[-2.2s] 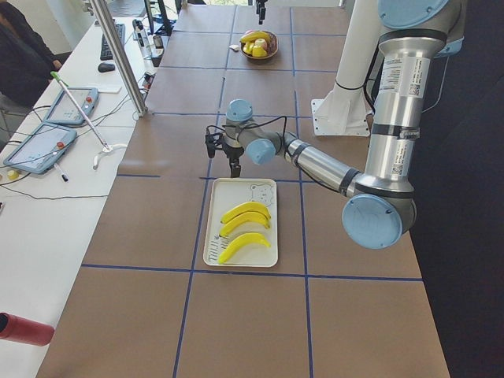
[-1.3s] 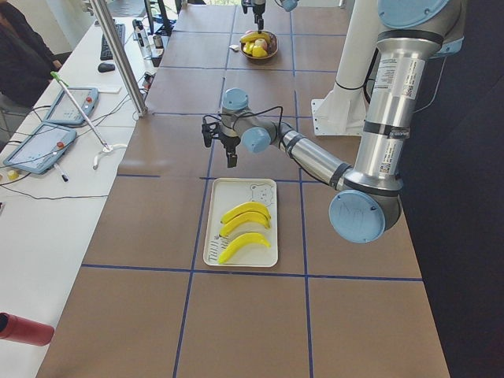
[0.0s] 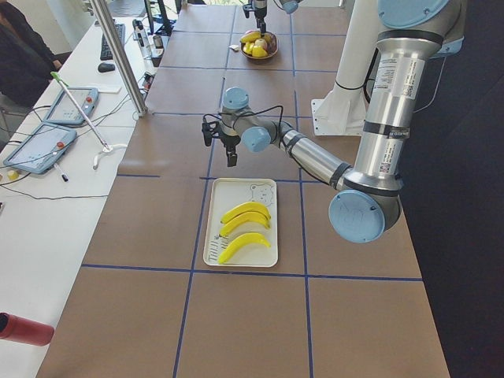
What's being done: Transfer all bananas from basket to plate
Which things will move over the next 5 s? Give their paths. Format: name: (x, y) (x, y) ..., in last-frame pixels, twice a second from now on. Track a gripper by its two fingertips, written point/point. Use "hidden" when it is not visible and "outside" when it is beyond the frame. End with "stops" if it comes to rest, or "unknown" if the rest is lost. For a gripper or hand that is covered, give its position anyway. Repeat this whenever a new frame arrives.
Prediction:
yellow banana: (254, 37) (251, 32) (247, 27) (244, 22) (246, 45) (256, 57) (263, 63) (263, 66) (263, 68) (259, 81) (248, 112)
robot's left gripper: (230, 166)/(227, 148) (230, 166)/(227, 148) (230, 164)/(227, 146) (229, 150)/(226, 131) (234, 109)/(231, 89) (240, 82)/(238, 61) (249, 74)/(248, 53) (254, 73)/(253, 55) (253, 69)/(253, 62) (246, 79)/(246, 72) (229, 121)/(228, 115)
robot's right gripper: (264, 38)/(260, 29) (263, 37)/(261, 33) (263, 24)/(261, 21) (252, 22)/(251, 21) (253, 50)/(253, 49) (264, 60)/(263, 59) (270, 64)/(270, 64) (271, 64)/(270, 64) (271, 62)/(270, 62) (272, 53)/(270, 53) (262, 43)/(262, 42)

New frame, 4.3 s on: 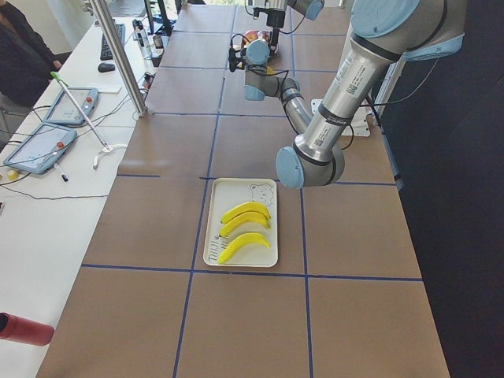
yellow banana: (263, 70) (252, 101) (241, 131) (236, 157) (237, 178) (237, 193) (237, 193) (237, 193) (237, 193) (237, 193) hidden
robot's left gripper: (250, 72)/(250, 64) (234, 103)/(233, 96) (226, 148)/(225, 142) (227, 181)/(225, 175) (232, 192)/(228, 178) (231, 182)/(228, 163) (209, 205)/(213, 185) (200, 247)/(207, 221) (206, 276)/(212, 247) stops
robot's right gripper: (272, 57)/(270, 57) (267, 47)/(266, 47) (254, 35)/(255, 33) (251, 27)/(251, 23) (248, 21)/(249, 17) (246, 10)/(244, 2) outside outside (248, 2)/outside (254, 1)/outside outside

